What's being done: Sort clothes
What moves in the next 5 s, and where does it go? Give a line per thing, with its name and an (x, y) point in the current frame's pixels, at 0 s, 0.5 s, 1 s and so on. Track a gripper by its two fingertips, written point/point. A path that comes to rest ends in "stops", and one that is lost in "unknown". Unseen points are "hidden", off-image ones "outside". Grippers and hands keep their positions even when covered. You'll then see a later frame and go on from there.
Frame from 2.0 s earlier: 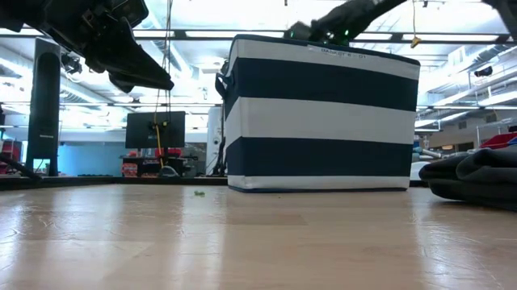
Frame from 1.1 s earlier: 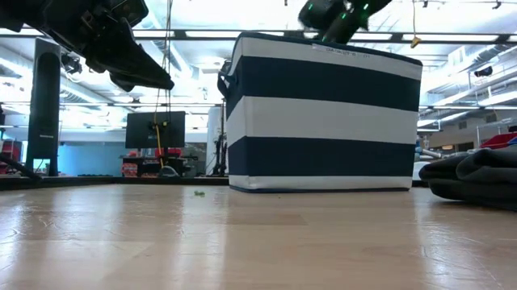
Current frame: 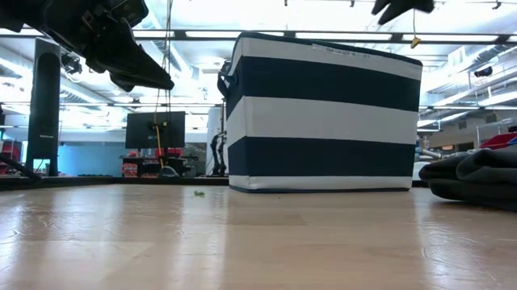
dark gray folded garment: (481, 178) (481, 178) (481, 178) (481, 178) (481, 178) (481, 178) (482, 178) (483, 176) (482, 172) (474, 137) (440, 106)
robot's right gripper: (372, 10)/(378, 20) (417, 18)/(424, 29) (458, 52)/(464, 61) (502, 76)/(506, 83) outside outside outside outside outside (498, 133)/(500, 133) (423, 58)/(425, 60)

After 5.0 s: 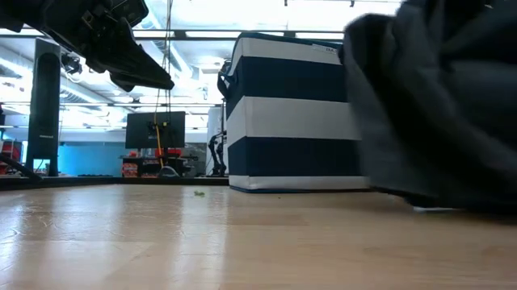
dark gray folded garment: (440, 106) (380, 63) (331, 23) (315, 10) (309, 19) (310, 50) (315, 74) hidden hidden hidden hidden
robot's right gripper: (423, 58)/(425, 60) outside/(373, 1) outside outside outside (301, 16)/(304, 17) (315, 58)/(318, 59) (311, 101)/(314, 102) (313, 138)/(316, 139) (310, 114)/(321, 118) (323, 59)/(337, 68)

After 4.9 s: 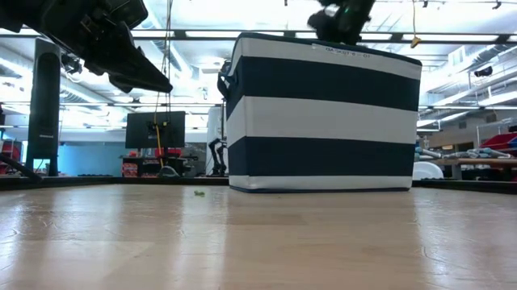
robot's left gripper: (170, 88)/(166, 83) (171, 86)/(168, 81) (171, 86)/(168, 81) (171, 87)/(167, 81) (172, 85)/(168, 80) (172, 85)/(168, 80) (174, 82)/(171, 79) (181, 81)/(174, 78) (163, 99)/(156, 95) (159, 95)/(152, 90) (145, 75)/(138, 68)
robot's right gripper: (319, 69)/(333, 77) (338, 24)/(348, 35) (352, 9)/(353, 13) outside (390, 39)/(390, 39) (407, 129)/(407, 130) (425, 170)/(424, 170) (441, 175)/(440, 175) (447, 165)/(447, 165) (439, 132)/(439, 133) (422, 84)/(422, 84)

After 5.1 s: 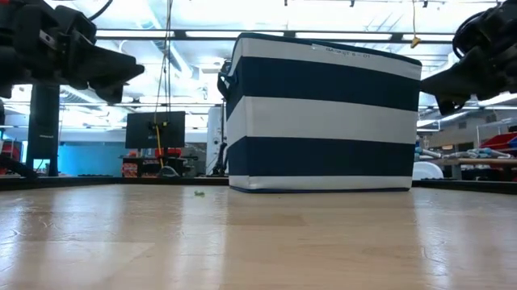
robot's left gripper: (143, 70)/(135, 63) (133, 72)/(124, 65) stops
robot's right gripper: (419, 84)/(419, 84) (408, 75)/(408, 75) (409, 83)/(408, 83) (409, 82)/(408, 83) (410, 92)/(409, 93) (410, 119)/(409, 119) stops

